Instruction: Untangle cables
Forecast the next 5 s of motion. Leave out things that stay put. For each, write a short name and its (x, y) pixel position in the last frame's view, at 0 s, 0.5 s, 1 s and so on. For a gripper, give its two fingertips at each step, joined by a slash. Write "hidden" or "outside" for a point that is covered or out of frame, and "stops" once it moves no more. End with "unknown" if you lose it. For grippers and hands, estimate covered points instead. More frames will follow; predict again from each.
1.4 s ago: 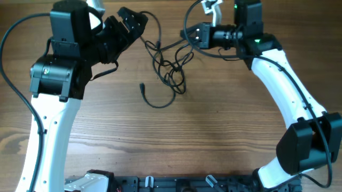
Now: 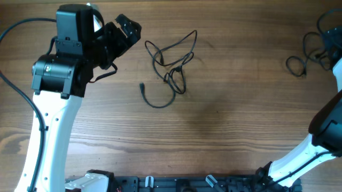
long black cable: (169, 70) (169, 70) (169, 70) (169, 70) (172, 65) (185, 43) (188, 46) (192, 46) (196, 47) (201, 48) (207, 43)
black cable with silver plug: (169, 66) (169, 66) (169, 66) (169, 66) (174, 64) (193, 60) (193, 70) (197, 70) (201, 69) (204, 70) (206, 62)
robot's left gripper: (118, 47)/(139, 27) (118, 47)/(139, 27) (127, 59)/(147, 46) (126, 60)/(147, 46) (126, 59)/(147, 45) (132, 53)/(150, 44) (161, 58)/(176, 63) (184, 60)/(192, 66) (171, 51)/(171, 51) (162, 63)/(172, 57) (181, 70)/(191, 68)
robot's right gripper: (332, 33)/outside outside (252, 21)/(271, 31) (184, 46)/(194, 50) (185, 36)/(185, 36) (190, 3)/(190, 3) (193, 7)/(194, 7) (194, 10)/(194, 10) (210, 14)/(210, 14) (213, 18)/(213, 18) outside

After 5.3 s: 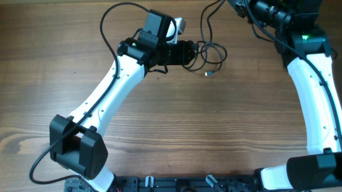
long black cable: (208, 42) (206, 45) (205, 46) (207, 46) (214, 38) (232, 47) (214, 56) (190, 65) (195, 62) (201, 57) (203, 54)
black cable with silver plug: (206, 58) (204, 67) (203, 68) (207, 67) (213, 59) (223, 65) (216, 70) (187, 83) (186, 79) (188, 78) (190, 78)
robot's left gripper: (185, 55)/(194, 55) (191, 46)/(204, 45) (193, 50)/(204, 55) (197, 50)/(208, 57) (197, 64)/(207, 70) (193, 77)/(193, 77) (156, 58)/(156, 58) (128, 54)/(128, 54) (130, 59)/(132, 58) (176, 79)/(190, 80) (178, 68)/(196, 69)
robot's right gripper: outside outside outside outside outside outside (206, 18)/(206, 18) (170, 21)/(171, 21) (205, 12)/(205, 12) (213, 13)/(213, 13) (213, 13)/(213, 13)

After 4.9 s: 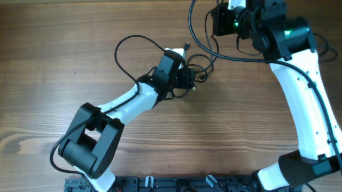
thin black cable: (311, 54) (311, 54) (311, 54) (311, 54) (311, 54) (311, 54) (311, 54) (311, 54) (324, 78) stops
long black cable: (203, 54) (204, 54) (204, 54) (221, 52) (239, 50) (261, 55) (281, 68) (268, 49) (326, 67) stops
black cable with silver plug: (190, 78) (190, 78) (191, 77) (159, 69) (128, 60) (99, 61) (78, 65) (146, 63) (159, 65) (159, 65) (157, 78)
robot's left gripper: (179, 74)/(195, 75) (183, 69)/(194, 69) (189, 77)/(192, 77) (145, 72)/(145, 72) (108, 72)/(108, 72) (55, 84)/(55, 84) (53, 92)/(53, 92) (131, 72)/(131, 72) (145, 71)/(145, 71) (145, 71)/(145, 71) (148, 71)/(165, 64)
robot's right gripper: (213, 13)/(213, 13) (212, 14)/(213, 14) (212, 14)/(213, 14) (232, 12)/(232, 12) (255, 19)/(255, 19) (308, 21)/(309, 21) outside outside outside outside (235, 21)/(259, 24)

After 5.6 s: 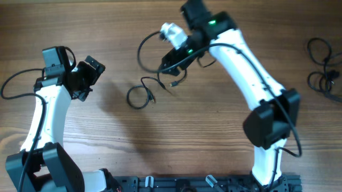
black cable with silver plug: (157, 85) (160, 79) (307, 31) (309, 42) (312, 54) (313, 59) stops
robot's left gripper: (90, 87)/(104, 67) (97, 87)/(111, 67) (132, 83)/(152, 71) (137, 83)/(158, 71) (137, 83)/(158, 71) (137, 83)/(158, 71) (137, 83)/(158, 71) (137, 83)/(158, 71) (137, 83)/(158, 71) (136, 83)/(157, 71) (110, 49)/(138, 50)
robot's right gripper: (162, 71)/(176, 58) (157, 72)/(157, 72) outside (330, 16)/(340, 36) outside/(327, 7) (252, 32)/(283, 43) (246, 26)/(280, 21) (241, 91)/(273, 82) (237, 102)/(266, 96) stops

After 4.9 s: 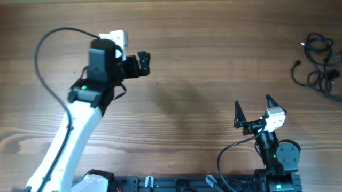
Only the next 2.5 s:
robot's left gripper: (123, 58)/(148, 56) (94, 75)/(123, 80) (93, 95)/(122, 97) (93, 102)/(120, 102) stops

